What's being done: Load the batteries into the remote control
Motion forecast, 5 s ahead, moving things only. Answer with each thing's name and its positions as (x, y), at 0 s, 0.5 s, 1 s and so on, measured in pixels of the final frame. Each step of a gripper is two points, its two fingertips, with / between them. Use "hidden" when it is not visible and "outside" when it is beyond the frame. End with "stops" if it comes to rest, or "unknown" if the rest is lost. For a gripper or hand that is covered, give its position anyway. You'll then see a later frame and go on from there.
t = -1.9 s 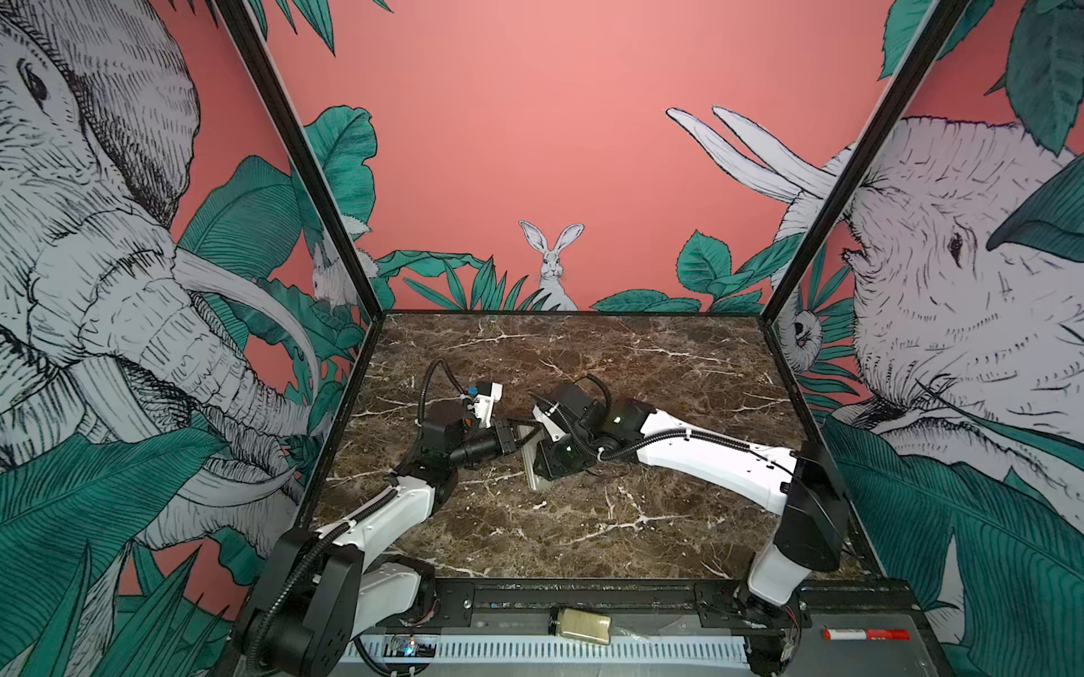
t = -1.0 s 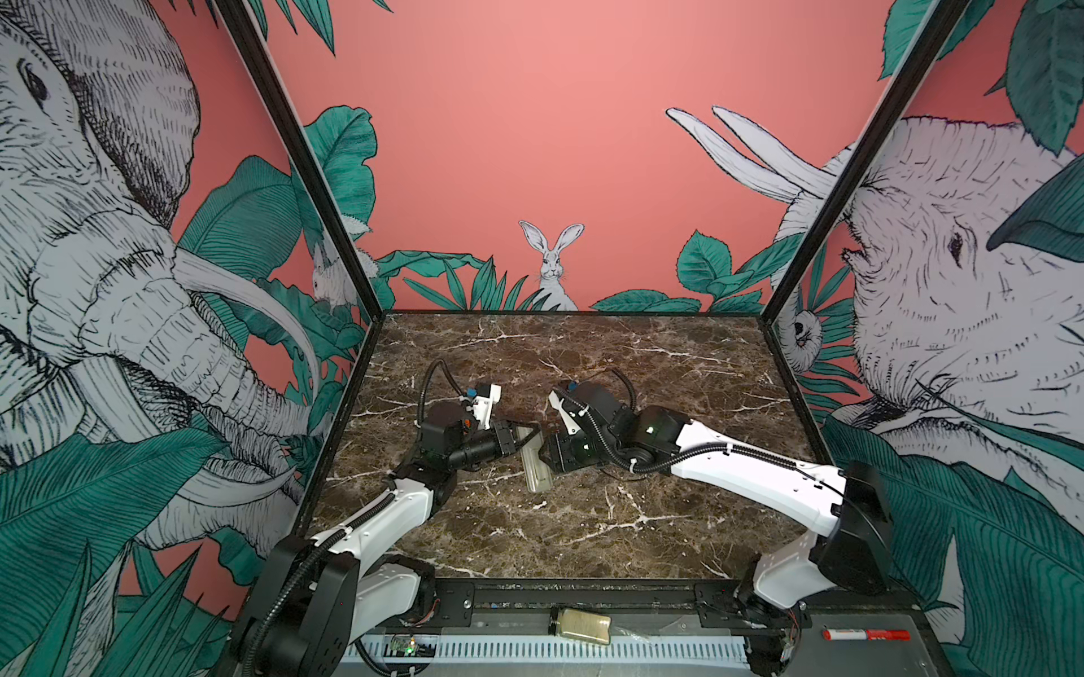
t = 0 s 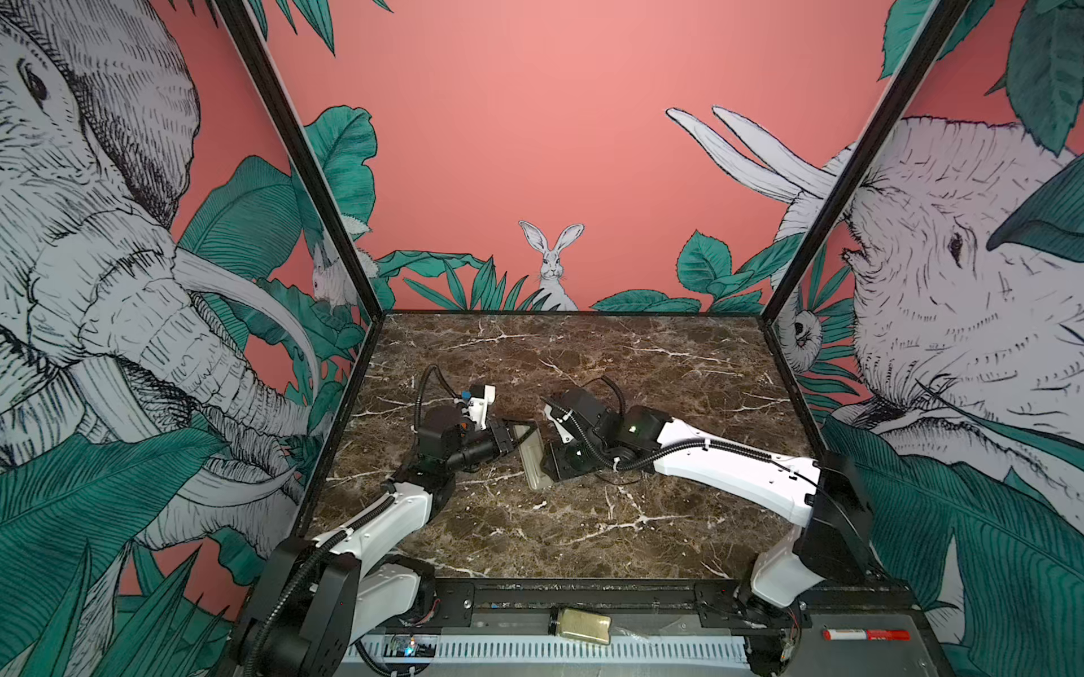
white remote control: (532, 457) (532, 457) (530, 455) (528, 454) (528, 452) (529, 450) (533, 449) (534, 448) (537, 443) (544, 432) (541, 414)
left gripper: (535, 423)/(535, 430) (535, 423)/(535, 430) (532, 423)/(532, 430) (532, 422)/(532, 429) (532, 420)/(533, 427) (532, 417)/(534, 424) (535, 415)/(536, 422) (536, 414)/(537, 421) (538, 409)/(540, 416) (542, 400)/(544, 407) (541, 385)/(543, 392)
right gripper: (554, 479)/(547, 457) (551, 479)/(544, 459) (547, 479)/(542, 460) (542, 479)/(539, 461) (535, 478)/(536, 463) (530, 476)/(534, 464) (527, 473)/(535, 464) (527, 472)/(535, 464) (528, 468)/(536, 461) (533, 459)/(540, 453) (531, 441)/(536, 434)

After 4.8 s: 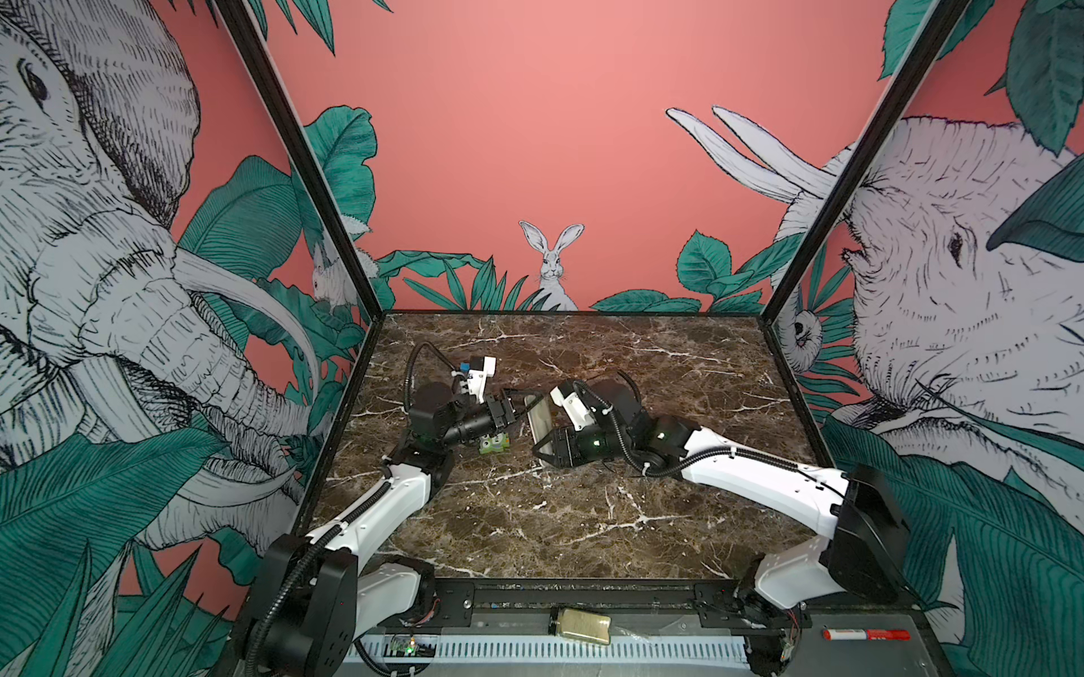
white remote control: (542, 425) (539, 402) (539, 389) (539, 380) (538, 384) (533, 407) (528, 430) (527, 447) (530, 457) (534, 466) (536, 469)
left gripper: (540, 393)/(542, 399) (542, 376)/(543, 383) (545, 368)/(547, 375) (549, 364)/(550, 370) (548, 367)/(550, 374) (545, 390)/(546, 397) (542, 413)/(542, 421) (541, 431)/(538, 439) (541, 443)/(534, 448) (543, 452)/(530, 455) (547, 454)/(529, 457)
right gripper: (532, 452)/(539, 445) (529, 428)/(533, 421) (529, 413)/(532, 407) (530, 402)/(532, 397) (537, 404)/(538, 399) (569, 420)/(570, 413) (602, 436)/(602, 427) (634, 447)/(634, 436) (664, 452)/(665, 437) (688, 455)/(690, 438) (690, 457)/(694, 438)

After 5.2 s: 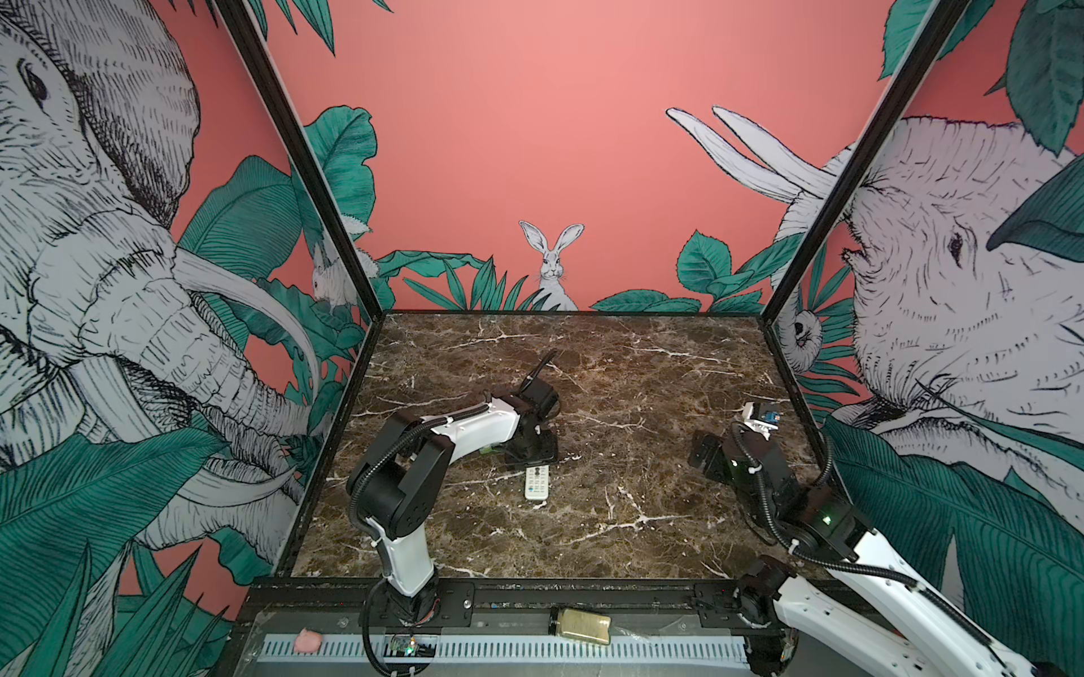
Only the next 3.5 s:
left gripper: (549, 455)/(528, 457) (555, 449)/(534, 451) (528, 438)/(515, 443) (491, 415)/(471, 415) (437, 423)/(413, 420) (432, 418)/(406, 418) (453, 417)/(428, 415) (466, 416)/(440, 413)
right gripper: (691, 457)/(696, 438) (687, 456)/(696, 438) (686, 450)/(705, 442) (691, 445)/(713, 440) (701, 435)/(723, 432) (694, 421)/(718, 420) stops

